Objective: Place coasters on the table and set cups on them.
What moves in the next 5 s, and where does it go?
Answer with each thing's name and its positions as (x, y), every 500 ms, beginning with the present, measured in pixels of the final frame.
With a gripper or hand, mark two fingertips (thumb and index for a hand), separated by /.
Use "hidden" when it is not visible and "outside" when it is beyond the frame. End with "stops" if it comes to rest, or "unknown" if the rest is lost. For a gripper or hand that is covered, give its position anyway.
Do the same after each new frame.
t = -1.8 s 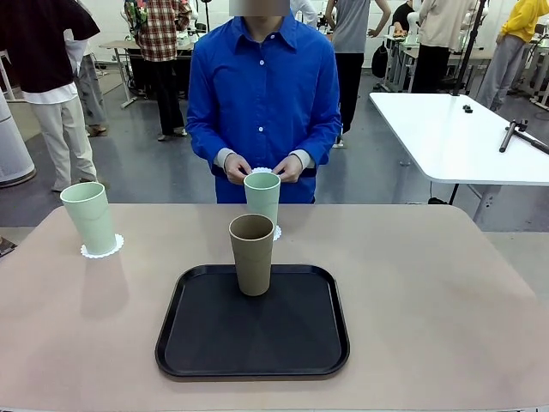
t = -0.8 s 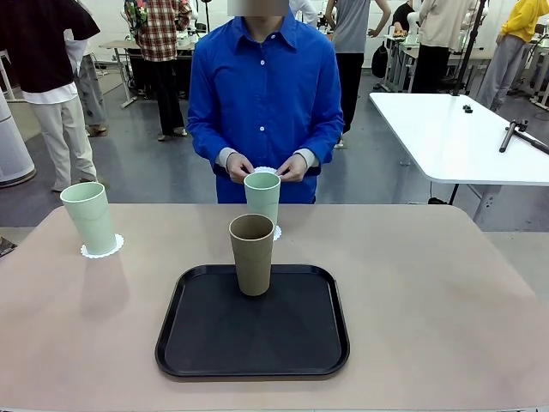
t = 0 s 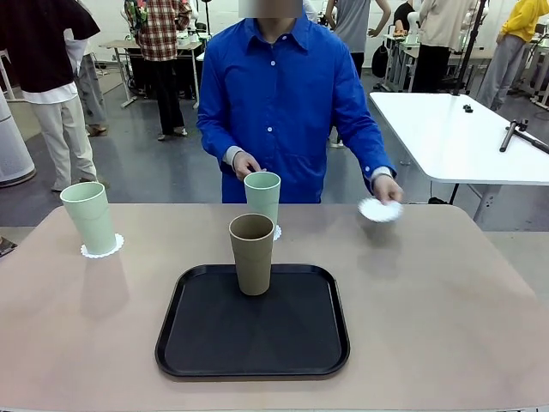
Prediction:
white scalloped coaster: (381, 209) (426, 250) stops
hand on the left: (261, 171)/(256, 178) (261, 172)/(256, 179) (265, 171)/(259, 178) (258, 172)/(257, 182) (250, 174)/(251, 187) (247, 176)/(248, 190) (250, 181)/(249, 195) (252, 184)/(252, 197) (253, 189)/(253, 200) (253, 194)/(253, 203) (253, 194)/(253, 203)
hand on the right: (385, 203)/(378, 203) (420, 236)/(407, 235) (354, 201)/(355, 206) (272, 179)/(268, 192) (247, 175)/(238, 193) (241, 176)/(231, 195) (254, 180)/(245, 196) (261, 184)/(257, 197) (263, 189)/(262, 200) (265, 194)/(265, 203) (265, 194)/(265, 203)
robot's right gripper: outside outside outside outside (531, 207)/(539, 169) (449, 171)/(430, 152) (385, 250)/(366, 264) (381, 269)/(365, 286) (377, 263)/(362, 281) (329, 219)/(328, 245) (319, 197)/(326, 230)

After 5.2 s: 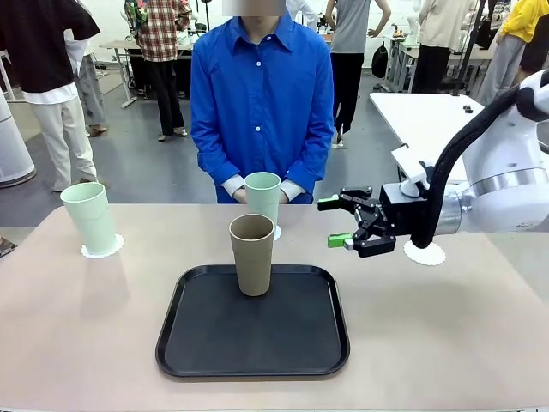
robot's right gripper: (318, 207)/(327, 241) (322, 191)/(330, 225) (310, 214)/(311, 243) (290, 243)/(288, 270) (286, 241)/(284, 266) (285, 243)/(283, 268) (278, 255)/(275, 280) (272, 255)/(269, 280) (264, 255)/(262, 281) (258, 254)/(256, 280) (250, 253)/(249, 280)

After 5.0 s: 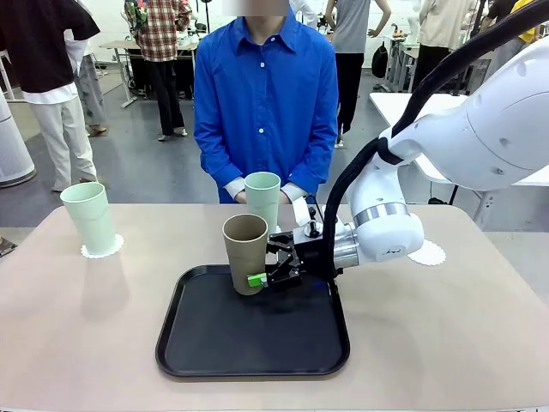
brown cup: (246, 253) (241, 253) (240, 254) (241, 242) (248, 213) (254, 183) (256, 167) (341, 142) (425, 145) (448, 157) (451, 160)
robot's right gripper: (250, 253)/(249, 280) (241, 253)/(240, 280) (237, 252)/(236, 278) (231, 261)/(231, 269) (233, 249)/(232, 271) (243, 189)/(238, 208) (254, 171)/(248, 190) (329, 149)/(325, 166) (416, 152)/(413, 166) (440, 165)/(436, 178) (440, 165)/(437, 178)

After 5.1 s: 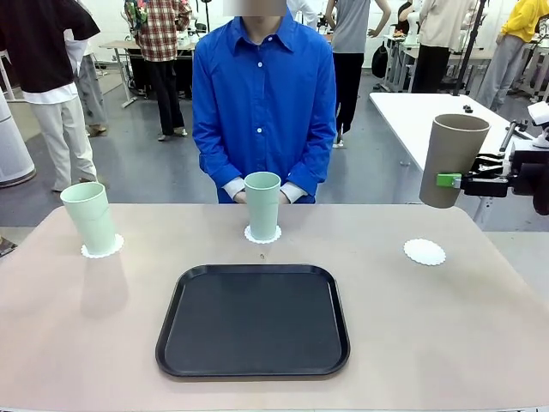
brown cup: (451, 160) (454, 179) (448, 200) (441, 212) (439, 215) (438, 218) (437, 221) stops
robot's right gripper: (440, 165)/(437, 178) (437, 181)/(443, 195) (436, 203)/(444, 220) (429, 215)/(433, 232) (429, 215)/(433, 232) (424, 218)/(430, 235) (425, 221)/(430, 237) (424, 224)/(429, 240) stops

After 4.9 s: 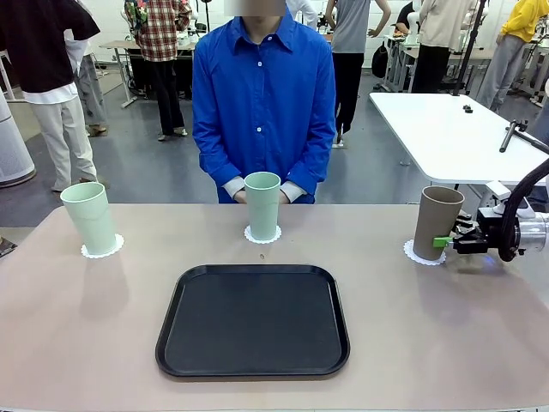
robot's right gripper: (427, 225)/(433, 241) (427, 227)/(435, 242) (429, 228)/(439, 244) (444, 224)/(453, 239) (484, 218)/(486, 228) (523, 211)/(507, 218) (534, 205)/(509, 216) outside/(524, 219) stops

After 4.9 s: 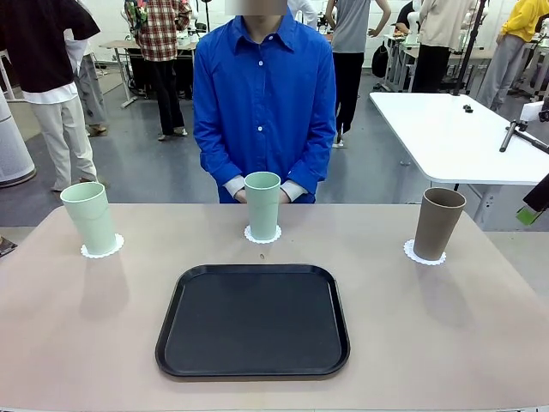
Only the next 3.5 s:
robot's right gripper: outside/(523, 220) outside/(541, 218) outside outside outside stops

